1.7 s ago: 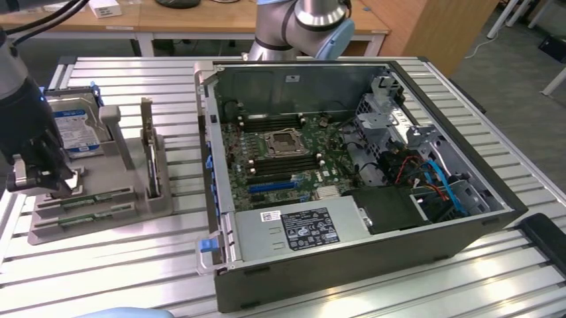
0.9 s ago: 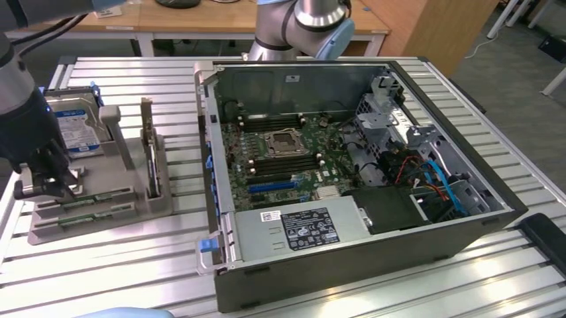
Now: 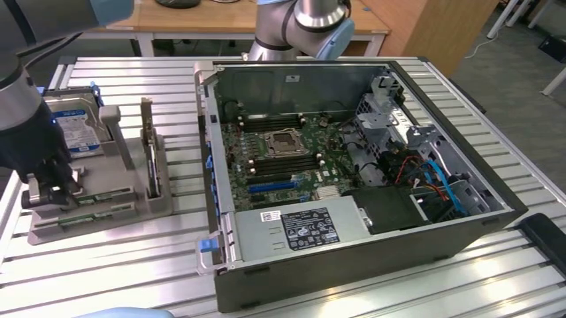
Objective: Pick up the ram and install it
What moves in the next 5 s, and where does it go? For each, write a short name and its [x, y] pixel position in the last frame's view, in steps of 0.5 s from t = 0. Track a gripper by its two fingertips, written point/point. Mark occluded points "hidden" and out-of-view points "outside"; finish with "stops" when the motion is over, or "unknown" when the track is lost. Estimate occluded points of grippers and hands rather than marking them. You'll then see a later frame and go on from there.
gripper: [76, 194]/[75, 208] [77, 199]/[76, 213] [78, 203]/[78, 217] [79, 205]/[79, 219] [81, 207]/[80, 221] [82, 209]/[81, 223] [82, 209]/[82, 223] [84, 209]/[83, 223] [86, 209]/[85, 223] stops

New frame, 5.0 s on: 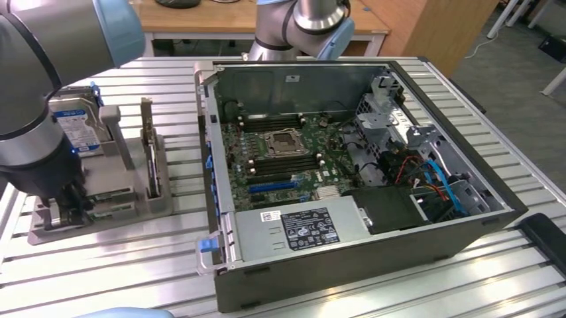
green RAM stick: [85, 218] [85, 218] [85, 218] [85, 218] [85, 218] [85, 217] [84, 216] [81, 212] [78, 208] [75, 204] [72, 198]
gripper: [89, 212]/[89, 226] [90, 212]/[90, 226] [90, 212]/[90, 226] [90, 213]/[90, 226] [90, 217]/[90, 221] [90, 218]/[90, 220] [90, 218]/[90, 220] [89, 216]/[89, 218] [86, 211]/[86, 214] [83, 206]/[83, 209] [80, 201]/[80, 203]

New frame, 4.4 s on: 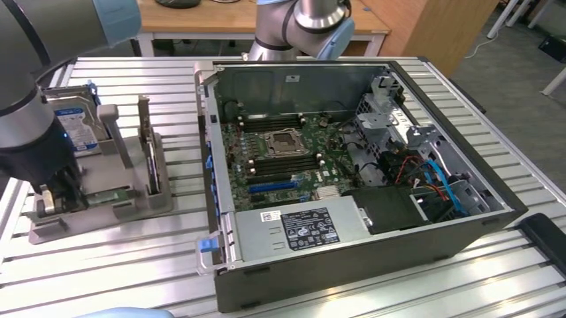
green RAM stick: [76, 205] [72, 199] [68, 193] [65, 187] [61, 181] [57, 178] [53, 175] [49, 170] [45, 164] [41, 157] [38, 151]
gripper: [84, 207]/[84, 210] [81, 202]/[80, 204] [76, 195]/[76, 197] [73, 189]/[73, 192] [70, 185]/[70, 187] [66, 179]/[66, 182] [64, 176]/[64, 178] [63, 174]/[63, 176] [61, 170]/[60, 172] [54, 160]/[54, 163] [47, 149]/[46, 152]

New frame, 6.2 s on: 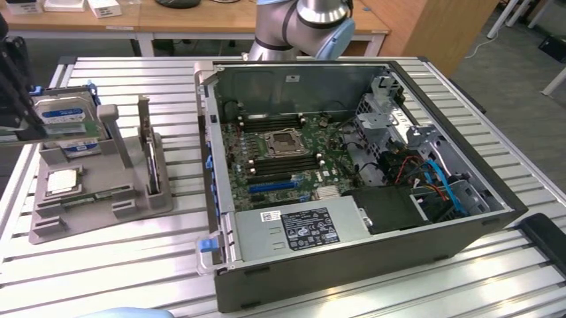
green RAM stick: [29, 135] [57, 130] [83, 125] [100, 121] [115, 119] [130, 117] [145, 115] [156, 114] [166, 113] [171, 113] [180, 112]
gripper: [40, 137]/[39, 139] [49, 135]/[48, 138] [93, 127]/[92, 130] [108, 124]/[107, 126] [122, 121]/[122, 124] [137, 119]/[136, 122] [151, 118]/[151, 120] [166, 116]/[166, 118] [172, 115]/[172, 118] [174, 115]/[174, 118] [184, 115]/[184, 117]

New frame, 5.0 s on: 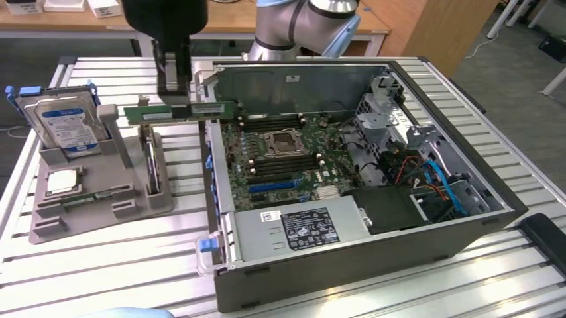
green RAM stick: [180, 112] [189, 112] [197, 112] [203, 111] [209, 111] [220, 111] [233, 111] [248, 111] [262, 110] [275, 110] [288, 109]
gripper: [184, 115]/[184, 117] [193, 114]/[193, 116] [201, 114]/[202, 116] [208, 114]/[208, 116] [211, 114]/[211, 117] [221, 114]/[221, 116] [235, 113]/[235, 115] [249, 112]/[249, 114] [262, 111]/[262, 113] [275, 110]/[276, 112] [288, 109]/[289, 111]

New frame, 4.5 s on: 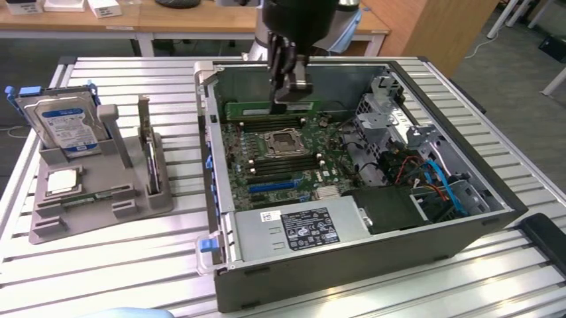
green RAM stick: [275, 110] [288, 109] [299, 108] [308, 108] [314, 108] [316, 107] [316, 106] [315, 105] [315, 104] [313, 102] [312, 100]
gripper: [275, 110]/[276, 112] [288, 109]/[289, 111] [297, 109]/[298, 111] [306, 108]/[306, 110] [312, 108]/[313, 110] [313, 108]/[314, 110] [313, 108]/[314, 110] [313, 108]/[314, 110] [312, 105]/[312, 107] [309, 101]/[310, 103] [308, 100]/[309, 102]

